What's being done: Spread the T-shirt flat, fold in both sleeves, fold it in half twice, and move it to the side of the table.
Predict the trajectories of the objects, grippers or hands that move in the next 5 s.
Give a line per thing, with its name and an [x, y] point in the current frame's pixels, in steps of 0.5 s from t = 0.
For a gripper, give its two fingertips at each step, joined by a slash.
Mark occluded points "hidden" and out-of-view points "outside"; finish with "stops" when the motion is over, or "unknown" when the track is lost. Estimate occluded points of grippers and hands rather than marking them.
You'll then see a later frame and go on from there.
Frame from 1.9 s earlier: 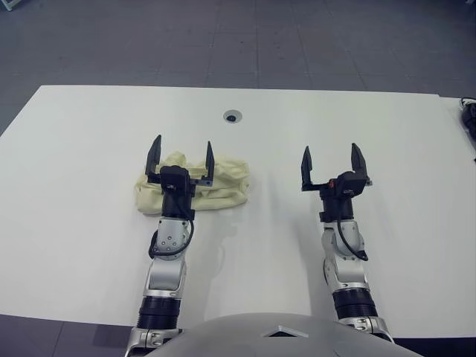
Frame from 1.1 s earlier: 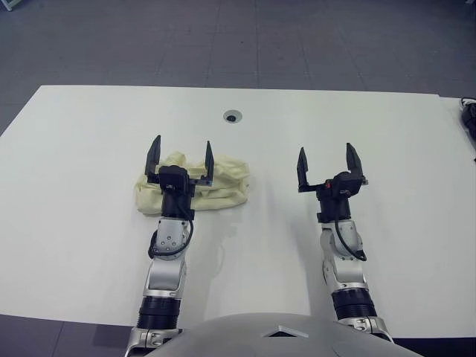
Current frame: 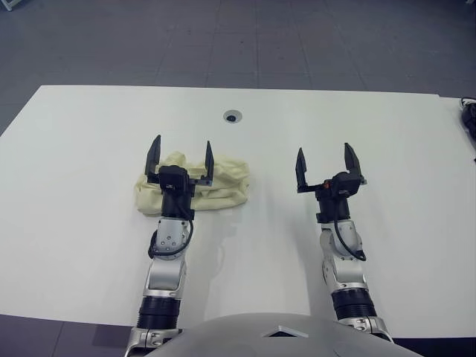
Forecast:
pale yellow T-shirt: [193, 184] [193, 184] [193, 184] [193, 184] [193, 184] [193, 184] [218, 200] [230, 216] [232, 219] stops
left gripper: [159, 135]/[208, 141] [158, 135]/[207, 140] [115, 128]/[166, 120] [120, 128]/[170, 122] [125, 128]/[174, 123] [128, 129]/[177, 123] [147, 136]/[186, 170] [188, 148]/[201, 195] [238, 174]/[226, 219] [244, 198]/[233, 226] [240, 221]/[235, 228]
right gripper: [300, 147]/[346, 143] [300, 147]/[344, 143] [219, 184]/[240, 150] [218, 180]/[233, 157] [217, 176]/[225, 164] [219, 166]/[223, 161] [242, 231]/[240, 224] [253, 274]/[249, 267] [254, 282]/[249, 274] [252, 281]/[247, 274] [251, 281]/[245, 273]

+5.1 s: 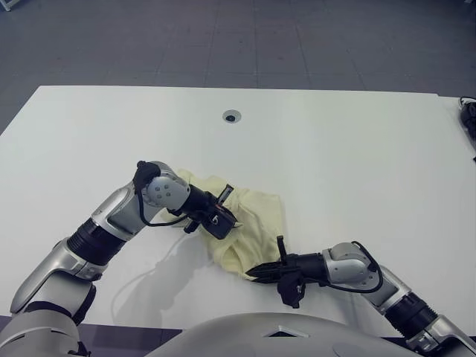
pale yellow T-shirt: [233, 221] [248, 137] [263, 54] [266, 98] [265, 173] [265, 248] [265, 248] [265, 248] [263, 246] [262, 237] [251, 222]
left gripper: [239, 225]/[236, 228] outside outside outside outside [212, 301]/[207, 318] [222, 209]/[225, 255] [248, 142]/[239, 182] [238, 148]/[229, 190] [217, 149]/[214, 192] [213, 129]/[210, 171]
right gripper: [251, 280]/[245, 273] outside outside outside outside [310, 311]/[301, 282] [289, 202]/[298, 164] [287, 176]/[286, 138] [293, 172]/[292, 136] [318, 165]/[323, 130] [297, 134]/[321, 93]

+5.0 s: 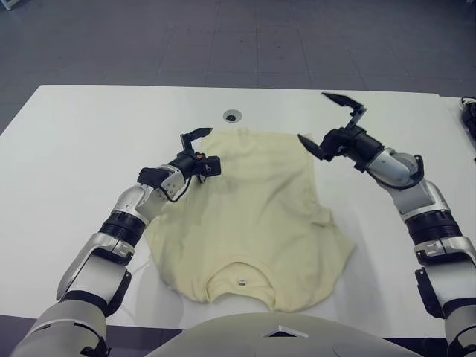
pale yellow T-shirt: [251, 222] [256, 220] [262, 216] [262, 216] [262, 216] [262, 216] [263, 216] [265, 216] [267, 216] stops
left gripper: [213, 129]/[210, 171] [172, 82]/[198, 124] [148, 98]/[189, 135] [147, 171]/[184, 190] [147, 227]/[160, 208] [163, 224]/[170, 217] [175, 220]/[179, 216] [185, 215]/[189, 213] [198, 216]/[201, 215] [215, 225]/[219, 227] [233, 234]/[237, 238]
right gripper: [297, 134]/[321, 93] [300, 176]/[309, 139] [302, 169]/[317, 132] [318, 143]/[363, 101] [321, 148]/[368, 109] [318, 152]/[363, 114] [316, 153]/[360, 116] [315, 155]/[358, 117] [314, 156]/[357, 119] [316, 157]/[358, 121] [317, 158]/[359, 123]

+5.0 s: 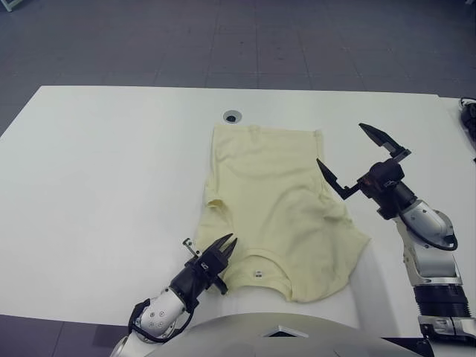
left gripper: [233, 234]/[237, 238] [194, 203]/[217, 213] [132, 159]/[174, 164] [130, 161]/[177, 167] [133, 162]/[180, 170] [141, 164]/[188, 174] [146, 166]/[193, 181] [156, 195]/[171, 226] [195, 233]/[190, 259] [204, 254]/[198, 267] [196, 256]/[192, 262]
right gripper: [317, 158]/[359, 123] [341, 195]/[371, 169] [357, 237]/[371, 217] [358, 240]/[366, 230] [352, 237]/[359, 234] [315, 231]/[321, 228] [307, 236]/[310, 219] [326, 243]/[336, 209] [339, 278]/[337, 244] [336, 284]/[329, 262] [336, 278]/[328, 264]

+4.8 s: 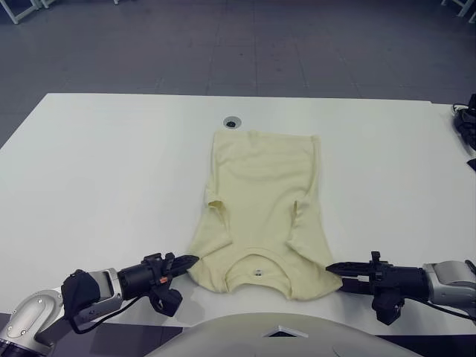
pale yellow T-shirt: [266, 217] [262, 223] [258, 229] [254, 232] [251, 218] [248, 205] [281, 204] [302, 210] [255, 222] [260, 208] [260, 208]
left gripper: [199, 258]/[195, 264] [192, 254]/[187, 260] [185, 250]/[180, 256] [178, 240]/[175, 246] [174, 204]/[178, 211] [169, 169]/[182, 177] [141, 130]/[172, 144] [120, 100]/[167, 121] [145, 106]/[189, 132] [155, 128]/[193, 157] [180, 172]/[203, 195]
right gripper: [333, 283]/[325, 268] [339, 269]/[332, 256] [345, 255]/[339, 244] [347, 235]/[343, 225] [333, 192]/[337, 178] [318, 149]/[331, 131] [332, 172]/[334, 144] [332, 213]/[322, 176] [268, 244]/[260, 203] [272, 215]/[274, 173] [284, 230]/[282, 198]

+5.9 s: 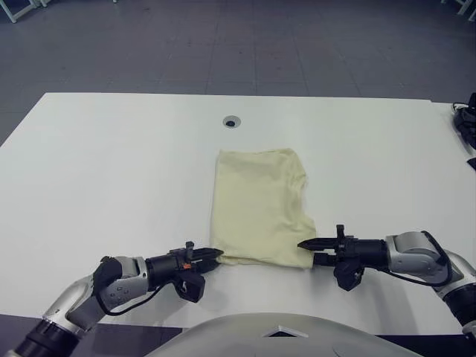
pale yellow T-shirt: [260, 209] [260, 214] [263, 216] [263, 216] [263, 216] [262, 221] [262, 236] [261, 250] [261, 247] [262, 233] [263, 224]
left gripper: [224, 252]/[221, 263] [222, 263]/[221, 269] [218, 246]/[216, 263] [219, 235]/[215, 262] [222, 237]/[218, 260] [217, 251]/[215, 263] [207, 259]/[206, 268] [197, 266]/[196, 274] [202, 236]/[204, 245] [217, 181]/[223, 193] [226, 147]/[235, 162]
right gripper: [305, 258]/[297, 245] [302, 272]/[296, 267] [305, 273]/[299, 268] [305, 273]/[299, 268] [305, 272]/[298, 267] [308, 271]/[302, 265] [315, 269]/[310, 261] [323, 266]/[318, 257] [326, 248]/[324, 237] [327, 219]/[329, 205] [328, 202]/[332, 186]

